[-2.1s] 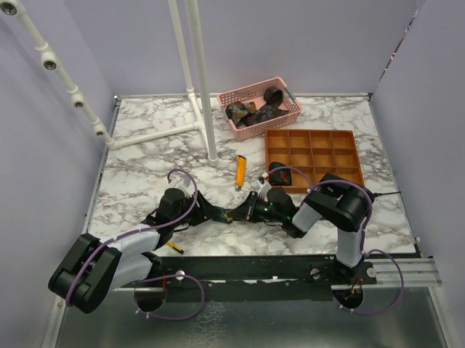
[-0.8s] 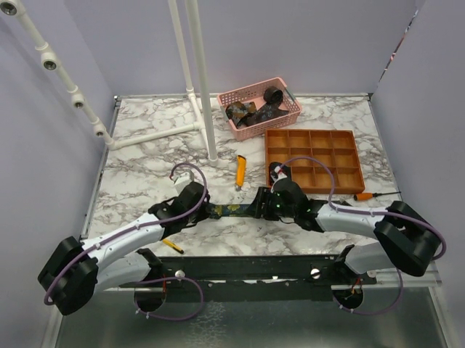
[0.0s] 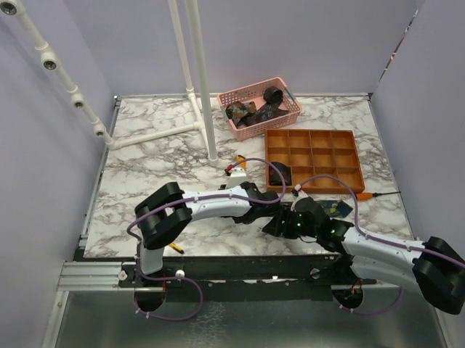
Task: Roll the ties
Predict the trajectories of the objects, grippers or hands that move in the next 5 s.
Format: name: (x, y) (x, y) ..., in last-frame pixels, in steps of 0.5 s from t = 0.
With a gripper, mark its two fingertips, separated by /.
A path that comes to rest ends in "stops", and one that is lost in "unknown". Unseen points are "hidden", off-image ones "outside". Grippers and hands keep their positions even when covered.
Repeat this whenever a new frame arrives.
robot's left gripper: (217, 205)/(219, 205) (228, 204)/(229, 204) (231, 206)/(243, 208) (237, 206)/(259, 208) (195, 193)/(216, 185) (211, 199)/(229, 194) (216, 201)/(233, 197) (226, 202)/(242, 201) (233, 200)/(245, 200) (238, 203)/(249, 203) (243, 203)/(244, 203)
robot's right gripper: (264, 229)/(274, 231) (272, 233)/(282, 235) (276, 232)/(286, 236) (273, 230)/(288, 235) (243, 207)/(258, 209) (239, 208)/(252, 210) (247, 206)/(258, 209) stops

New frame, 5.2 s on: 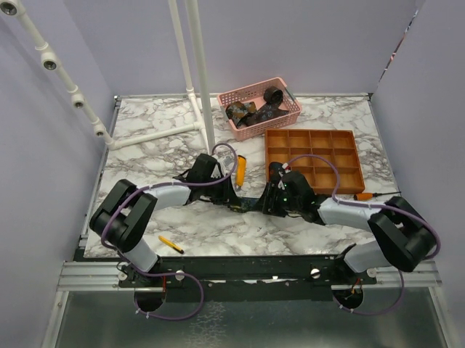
blue floral tie: (292, 206) (279, 208) (267, 210) (262, 211) (264, 212) (266, 213) (268, 213) (270, 212) stops
robot's left gripper: (237, 203)/(239, 202) (206, 206)/(209, 207) (195, 217)/(198, 218) (198, 211)/(201, 212) (202, 209)/(207, 211) (205, 201)/(226, 210) (209, 185)/(236, 186) (193, 193)/(215, 189) (202, 196)/(222, 195) (210, 201)/(228, 201) (223, 205)/(232, 205)
robot's right gripper: (253, 208)/(263, 211) (271, 222)/(282, 224) (263, 209)/(271, 211) (260, 209)/(266, 210) (267, 215)/(280, 218) (272, 220)/(287, 224) (264, 213)/(280, 216) (229, 207)/(244, 208) (233, 206)/(246, 207) (238, 206)/(249, 208) (239, 207)/(248, 208)

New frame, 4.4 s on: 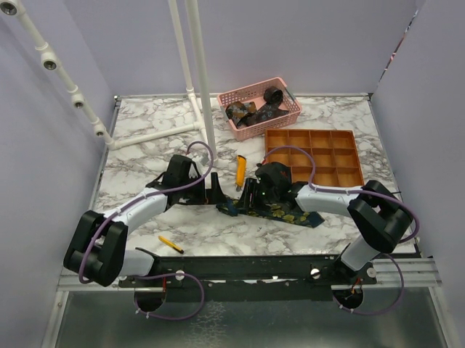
blue floral tie: (272, 212) (272, 212) (273, 212) (267, 206) (264, 204) (262, 204) (261, 206) (259, 207) (258, 209) stops
robot's left gripper: (208, 201)/(226, 200) (220, 203)/(232, 203) (228, 207)/(231, 207) (206, 208)/(211, 208) (204, 208)/(208, 208) (200, 203)/(204, 202) (200, 205)/(204, 204) (196, 206)/(200, 205) (201, 202)/(206, 202) (218, 202)/(223, 203) (221, 200)/(243, 206)
robot's right gripper: (238, 206)/(249, 208) (239, 207)/(248, 208) (242, 207)/(254, 209) (263, 213)/(276, 215) (260, 201)/(269, 202) (264, 207)/(269, 208) (265, 217)/(269, 218) (270, 229)/(274, 231) (272, 231)/(278, 233) (272, 231)/(279, 233) (275, 233)/(284, 236)

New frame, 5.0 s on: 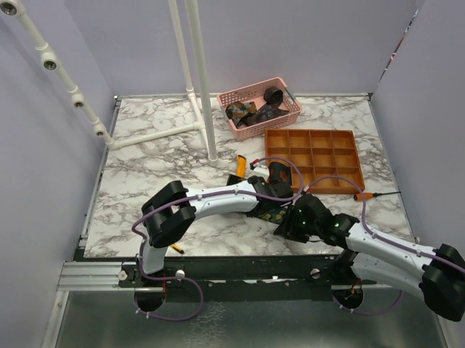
blue floral tie: (258, 211) (249, 209) (247, 208) (247, 208) (247, 208) (248, 208) (251, 207) (253, 205) (252, 206) (253, 216) (255, 223)
robot's left gripper: (222, 199)/(245, 205) (192, 177)/(220, 174) (169, 192)/(193, 186) (184, 185)/(203, 186) (185, 191)/(202, 191) (189, 194)/(206, 194) (203, 197)/(206, 197) (204, 195)/(207, 195) (201, 198)/(204, 198) (198, 198)/(201, 197) (204, 211)/(207, 211)
robot's right gripper: (275, 233)/(285, 236) (259, 212)/(277, 217) (245, 205)/(263, 209) (243, 209)/(261, 211) (244, 211)/(261, 212) (245, 212)/(262, 212) (245, 214)/(262, 214) (257, 211)/(273, 214) (256, 209)/(268, 212) (261, 217)/(272, 221) (269, 232)/(280, 235)

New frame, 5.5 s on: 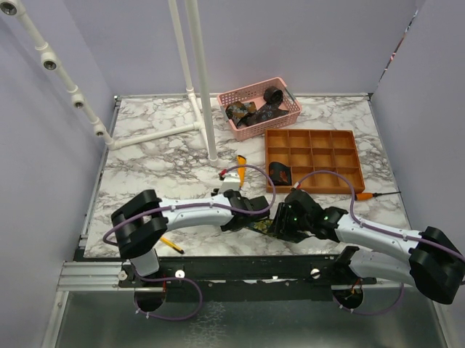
blue floral tie: (256, 225) (263, 228) (264, 228) (254, 223) (251, 222) (250, 221) (248, 220) (245, 219) stops
robot's left gripper: (212, 208)/(215, 208) (226, 208)/(228, 208) (230, 210)/(231, 210) (211, 209)/(211, 209) (213, 208)/(213, 208) (218, 205)/(228, 210) (224, 203)/(242, 209) (200, 195)/(223, 195) (169, 184)/(186, 177) (167, 197)/(180, 188) (172, 197)/(183, 188)
robot's right gripper: (269, 232)/(280, 235) (269, 232)/(285, 238) (284, 236)/(302, 243) (286, 235)/(302, 241) (282, 225)/(294, 228) (289, 232)/(304, 233) (288, 226)/(303, 230) (279, 224)/(292, 227) (244, 220)/(258, 222) (204, 210)/(219, 213) (197, 207)/(207, 209)

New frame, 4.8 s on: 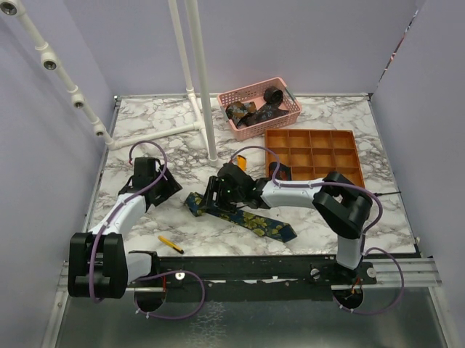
blue floral tie: (243, 218) (241, 217) (249, 220) (260, 224) (264, 224) (260, 221) (258, 218) (257, 215) (263, 216) (278, 218) (297, 225)
robot's left gripper: (168, 195)/(180, 187) (176, 196)/(186, 189) (181, 196)/(190, 188) (207, 202)/(217, 197) (206, 211)/(216, 205) (195, 210)/(206, 203) (192, 210)/(203, 203) (185, 201)/(198, 192) (181, 195)/(194, 186) (199, 191)/(209, 184) (208, 190)/(219, 186)
robot's right gripper: (199, 207)/(214, 212) (199, 207)/(203, 208) (213, 212)/(214, 211) (233, 235)/(234, 235) (241, 237)/(242, 237) (221, 217)/(221, 217) (219, 211)/(221, 209) (230, 204)/(242, 199) (259, 212)/(271, 215) (274, 214)/(289, 218) (279, 215)/(294, 218)

